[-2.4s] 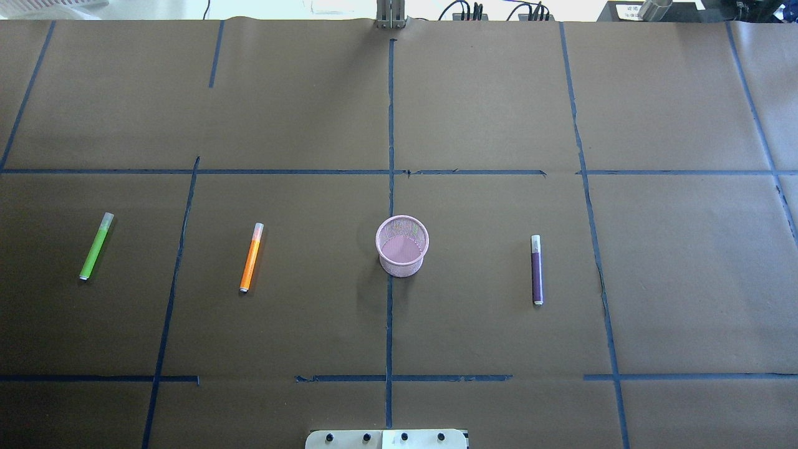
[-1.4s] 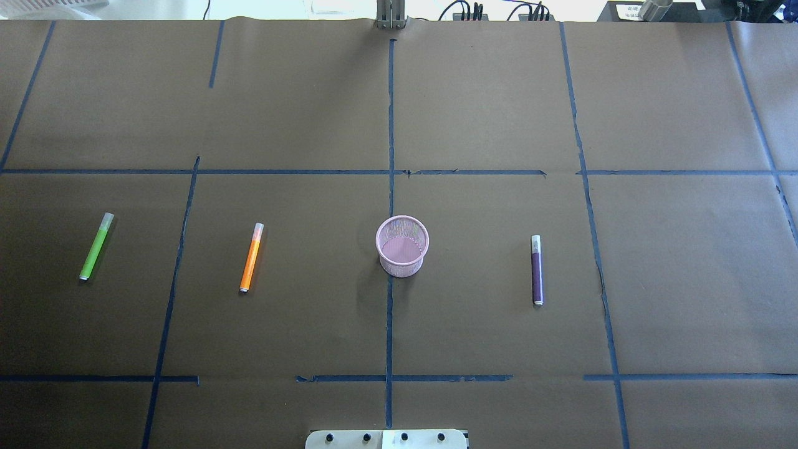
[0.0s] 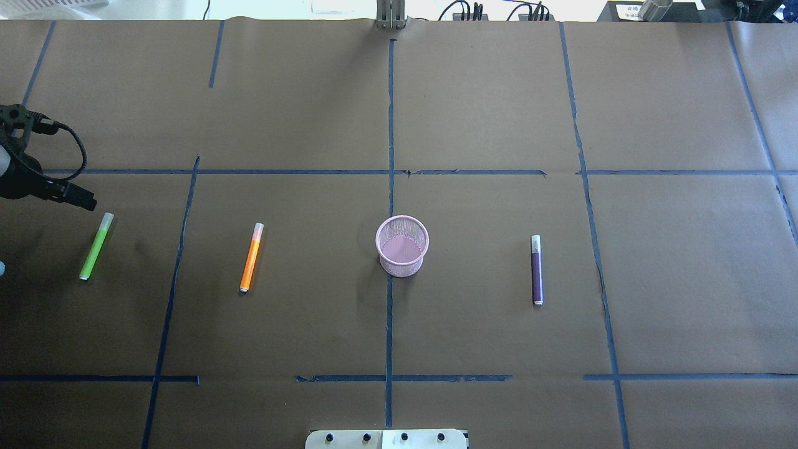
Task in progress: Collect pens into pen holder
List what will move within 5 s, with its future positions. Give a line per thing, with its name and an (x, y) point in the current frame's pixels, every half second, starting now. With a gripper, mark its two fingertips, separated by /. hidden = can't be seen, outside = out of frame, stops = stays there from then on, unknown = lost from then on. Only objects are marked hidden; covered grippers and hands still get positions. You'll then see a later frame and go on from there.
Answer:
green pen: (96, 246) (96, 246) (96, 246) (96, 246) (96, 246) (101, 235) (111, 221) (154, 165) (239, 173) (332, 198) (391, 211)
robot's left gripper: (47, 195)/(90, 205) (75, 215)/(117, 224) (83, 222)/(118, 230) (88, 228)/(117, 234) (98, 231)/(113, 233) (104, 220)/(112, 222) (120, 191)/(128, 193) (148, 139)/(157, 142) (234, 122)/(243, 125) (329, 174)/(339, 177) (393, 192)/(403, 194)

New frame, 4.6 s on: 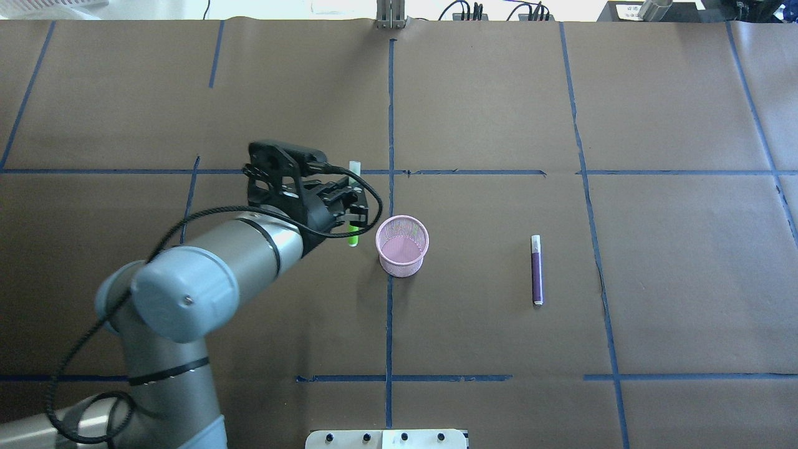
green pen: (354, 203) (396, 213) (410, 217) hidden hidden (399, 238) stops
robot's left gripper: (348, 181)/(358, 184) (399, 193)/(409, 195) (403, 198)/(416, 200) (384, 198)/(436, 205) (377, 207)/(432, 217) (316, 232)/(368, 241) (260, 219)/(313, 220) (238, 212)/(293, 211) stops

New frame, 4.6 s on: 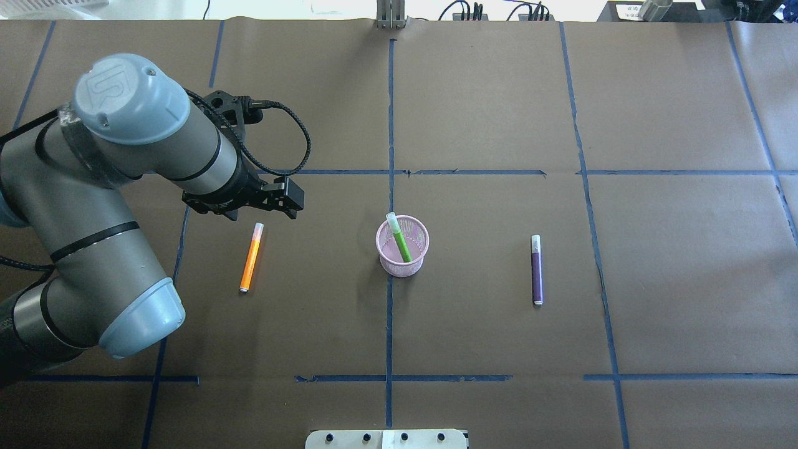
yellow pen: hidden hidden hidden hidden hidden hidden hidden hidden (777, 151) (698, 140) (598, 127)
robot's right gripper: outside outside outside outside outside outside outside outside (771, 134)/(778, 132) (667, 99)/(674, 95) (537, 100)/(545, 97)

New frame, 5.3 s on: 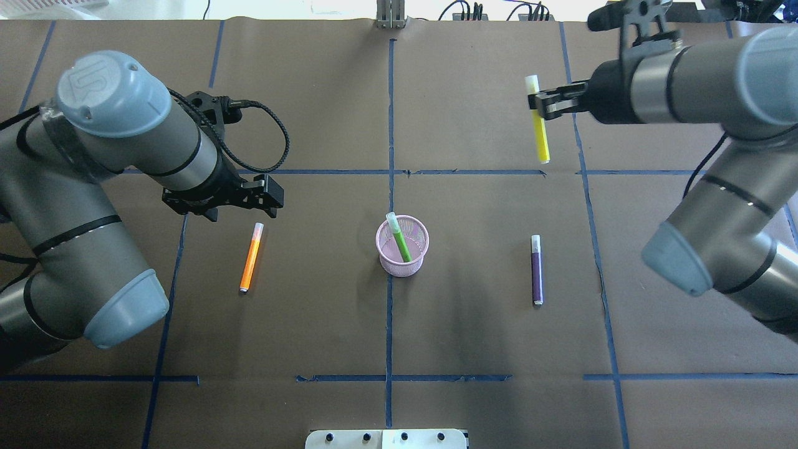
yellow pen: (537, 118) (420, 187) (401, 211) (399, 233) (412, 245) stops
robot's left gripper: (204, 215)/(259, 210) (200, 215)/(255, 209) (201, 216)/(255, 210) (201, 216)/(255, 211) (204, 215)/(258, 210) (205, 215)/(259, 210) (218, 225)/(269, 223) (232, 224)/(275, 226) (232, 228)/(271, 233) (237, 235)/(270, 240) (239, 238)/(265, 241)
robot's right gripper: (471, 123)/(480, 120) (412, 172)/(421, 170) (394, 198)/(403, 195) (393, 215)/(406, 211) (384, 214)/(431, 201) (416, 199)/(466, 189) (473, 181)/(524, 178) (513, 188)/(563, 184) stops

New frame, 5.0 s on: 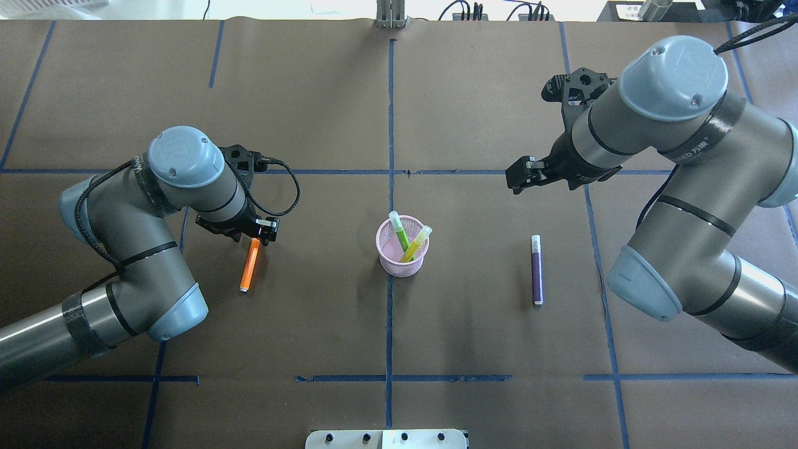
orange pen: (252, 258) (252, 258) (257, 253) (289, 236) (323, 218) (350, 226) (378, 224) (402, 211) (407, 212) (410, 218) (410, 231)
robot's left gripper: (239, 237)/(265, 241) (247, 240)/(258, 242) (256, 237)/(264, 238) (286, 204)/(295, 206) (323, 194)/(332, 196) (364, 211)/(374, 214) (402, 201)/(412, 204) (408, 189)/(418, 192) (410, 187)/(419, 190) (402, 192)/(419, 198) (390, 187)/(436, 203)

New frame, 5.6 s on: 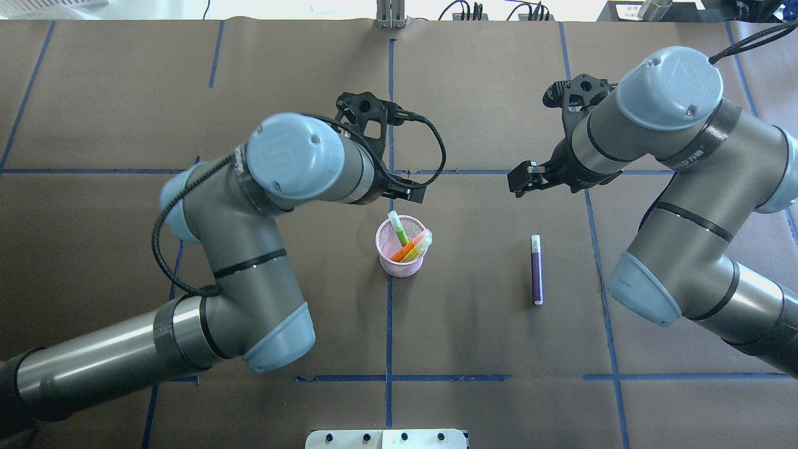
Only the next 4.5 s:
purple pen: (537, 269) (537, 269) (537, 269) (537, 269) (537, 269) (537, 269) (537, 269) (538, 268) (535, 251) (530, 234)
robot's left gripper: (350, 180)/(399, 192) (285, 187)/(336, 194) (263, 184)/(315, 189) (263, 181)/(316, 185) (262, 181)/(315, 185) (262, 181)/(315, 185) (262, 181)/(315, 186) stops
robot's right gripper: (518, 193)/(568, 189) (503, 215)/(553, 215) (508, 237)/(555, 238) (523, 247)/(562, 248) (524, 256)/(555, 256) (529, 259)/(548, 259) (532, 261)/(548, 261) (536, 262)/(545, 261) (527, 239)/(536, 239) (515, 181)/(526, 181)

